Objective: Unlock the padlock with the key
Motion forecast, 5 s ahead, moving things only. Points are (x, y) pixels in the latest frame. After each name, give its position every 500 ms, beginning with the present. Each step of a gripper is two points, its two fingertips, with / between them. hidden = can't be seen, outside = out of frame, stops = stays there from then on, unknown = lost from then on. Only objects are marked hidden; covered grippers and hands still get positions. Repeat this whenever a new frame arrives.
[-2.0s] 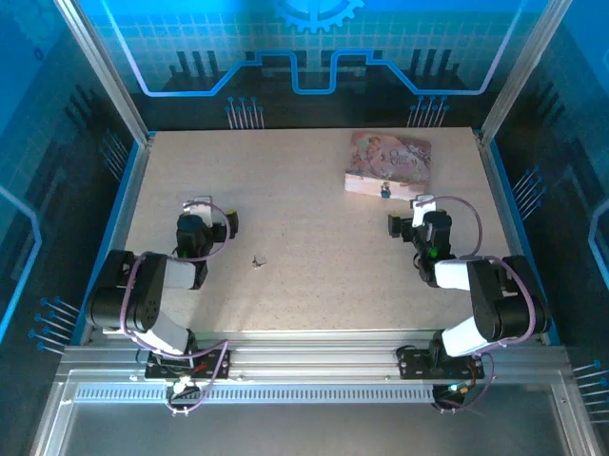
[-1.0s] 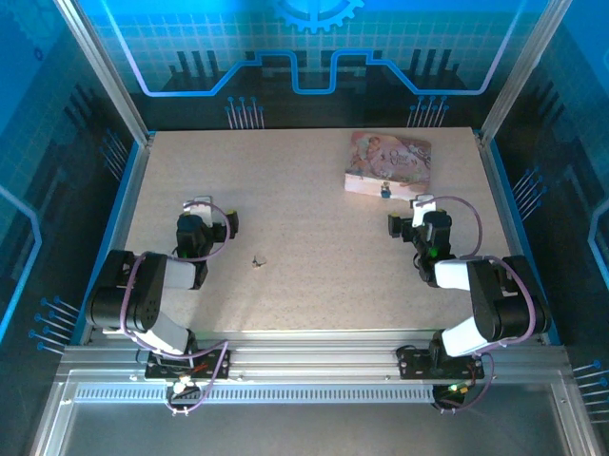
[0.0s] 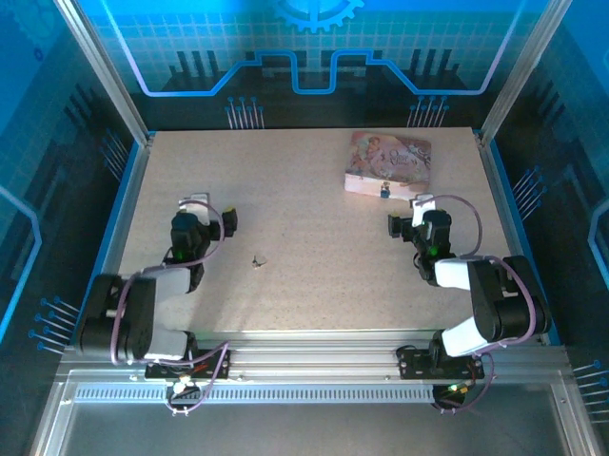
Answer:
small metal key: (259, 262) (259, 262) (259, 262) (259, 262) (259, 262) (259, 262) (259, 262) (259, 262) (264, 262) (287, 253) (314, 242)
robot's left gripper: (196, 209)/(228, 209) (206, 211)/(227, 205) (230, 258)/(239, 253) (245, 264)/(250, 262) (248, 262)/(252, 260) (250, 263)/(254, 260) (252, 262)/(257, 259) (253, 262)/(257, 259) (258, 259)/(259, 259) (262, 258)/(262, 258) (290, 235)/(290, 235)
robot's right gripper: (396, 214)/(428, 211) (404, 180)/(436, 182) (321, 235)/(344, 225) (302, 255)/(321, 244) (300, 257)/(319, 246) (300, 257)/(319, 246) (299, 258)/(318, 247) (299, 257)/(318, 247) (303, 253)/(322, 243) (322, 252)/(342, 245) (358, 237)/(376, 235)

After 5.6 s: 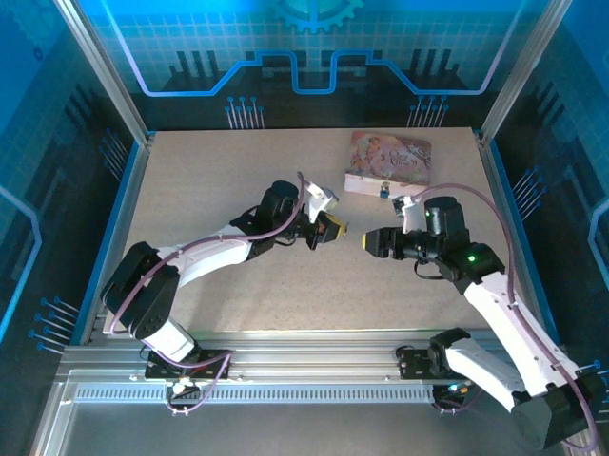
small metal key: (346, 228) (351, 235) (353, 241) (348, 239) (346, 240) (342, 235) (338, 230) (330, 222) (320, 216) stops
robot's left gripper: (344, 228)/(344, 228) (352, 241)/(352, 241) (349, 239)/(349, 239) (346, 236)/(346, 236) (343, 240)/(343, 240) (343, 241)/(343, 241) (340, 234)/(340, 239) (323, 223)/(327, 231) (318, 219)/(320, 224) (313, 220)/(315, 223) (311, 216)/(313, 220)
robot's right gripper: (364, 238)/(379, 237) (359, 234)/(365, 231) (356, 232)/(363, 228) (353, 237)/(361, 231) (353, 236)/(360, 231) (348, 236)/(351, 233) (344, 235)/(344, 235) (333, 210)/(333, 210) (319, 211)/(319, 211) stops

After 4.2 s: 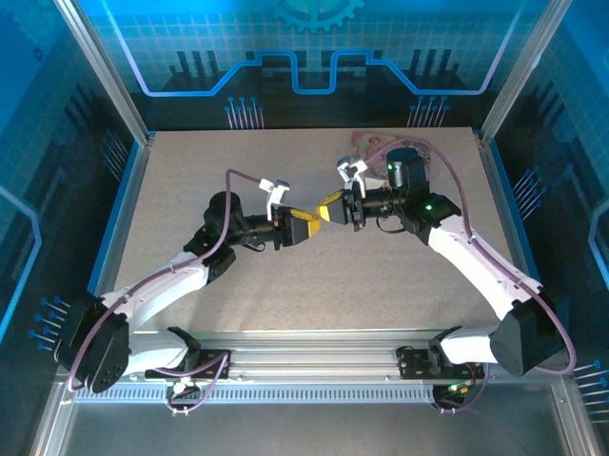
small metal key: (318, 216) (316, 216) (315, 216) (315, 215) (315, 215) (318, 213) (325, 193) (333, 174) (335, 168) stops
robot's left gripper: (317, 220)/(319, 224) (311, 218)/(313, 222) (312, 218)/(313, 221) (313, 217)/(314, 220) (314, 218)/(314, 218) (315, 215)/(315, 215) (324, 190)/(324, 190) (330, 178)/(330, 178) (331, 171)/(331, 171) (332, 173)/(332, 173) (337, 174)/(337, 174)
robot's right gripper: (318, 210)/(318, 210) (318, 208)/(318, 208) (317, 209)/(317, 209) (316, 209)/(316, 209) (316, 208)/(316, 208) (322, 203)/(330, 197) (401, 180)/(421, 189) (423, 184)/(443, 197) (421, 187)/(439, 197) (405, 155)/(428, 162) (408, 170)/(428, 179)

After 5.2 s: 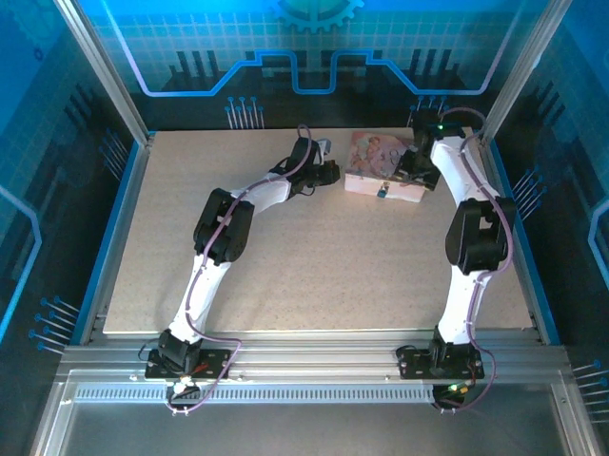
small metal key: (340, 168) (329, 177) (321, 179) (322, 178) (323, 177) (324, 176) (323, 188) (320, 209) (318, 229) (314, 241) (312, 240)
pink illustrated box: (388, 166) (388, 166) (388, 166) (388, 166) (388, 166) (387, 165) (379, 171) (365, 182) (351, 193) (341, 201) (343, 201)
robot's left gripper: (337, 174)/(337, 174) (326, 182)/(326, 182) (318, 185)/(318, 185) (320, 183)/(320, 183) (321, 183)/(321, 183) (321, 181)/(321, 181) (320, 184)/(320, 184) (313, 203)/(313, 203) (314, 232)/(314, 232) (309, 247)/(309, 247) (308, 242)/(308, 242)
robot's right gripper: (402, 178)/(421, 186) (370, 188)/(387, 191) (370, 189)/(386, 190) (371, 196)/(386, 196) (377, 195)/(391, 194) (381, 193)/(391, 193) (381, 192)/(386, 192) (368, 201)/(372, 201) (351, 223)/(355, 223) (337, 236)/(340, 236) (339, 234)/(352, 235)

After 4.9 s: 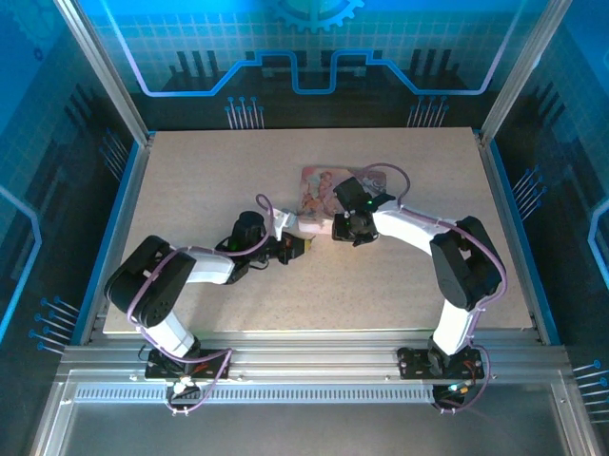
small metal key: (312, 239) (309, 240) (307, 243) (305, 245) (305, 247) (303, 248) (303, 249) (304, 248) (304, 243) (305, 239) (306, 236)
pink illustrated box: (343, 201) (343, 201) (343, 201) (341, 201) (335, 203) (329, 204) (326, 204) (321, 203) stops
robot's left gripper: (308, 243)/(308, 243) (306, 244)/(306, 244) (302, 248)/(302, 248) (301, 248)/(301, 248) (300, 252)/(300, 252) (301, 251)/(301, 251) (300, 253)/(300, 253) (303, 254)/(303, 254) (301, 246)/(301, 246) (303, 240)/(303, 240) (304, 238)/(304, 238)
robot's right gripper: (339, 235)/(350, 235) (337, 233)/(351, 233) (334, 236)/(347, 236) (335, 231)/(344, 232) (330, 234)/(336, 234) (319, 236)/(324, 237) (315, 236)/(320, 238) (310, 232)/(314, 233) stops

